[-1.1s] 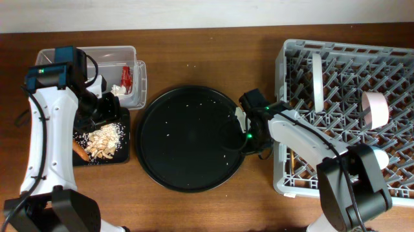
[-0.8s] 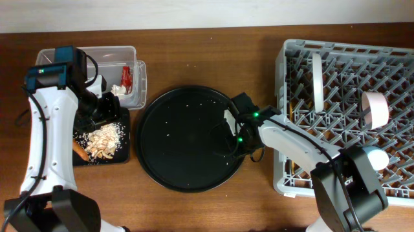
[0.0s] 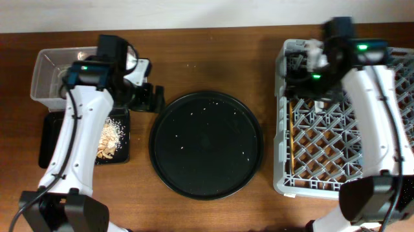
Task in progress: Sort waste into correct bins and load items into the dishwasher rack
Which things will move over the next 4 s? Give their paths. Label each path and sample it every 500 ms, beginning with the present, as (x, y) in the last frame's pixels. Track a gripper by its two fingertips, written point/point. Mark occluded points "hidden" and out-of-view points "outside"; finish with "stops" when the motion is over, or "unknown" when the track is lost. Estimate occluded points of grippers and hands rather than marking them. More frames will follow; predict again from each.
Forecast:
robot's left gripper: (130, 104)/(160, 104) (115, 122)/(152, 124) (103, 145)/(142, 147) (103, 145)/(142, 148) (103, 145)/(142, 148) (105, 150)/(142, 151) (106, 148)/(141, 146) stops
robot's right gripper: (279, 93)/(308, 95) (299, 136)/(334, 138) (305, 156)/(342, 156) (292, 137)/(327, 133) (289, 143)/(323, 139) stops

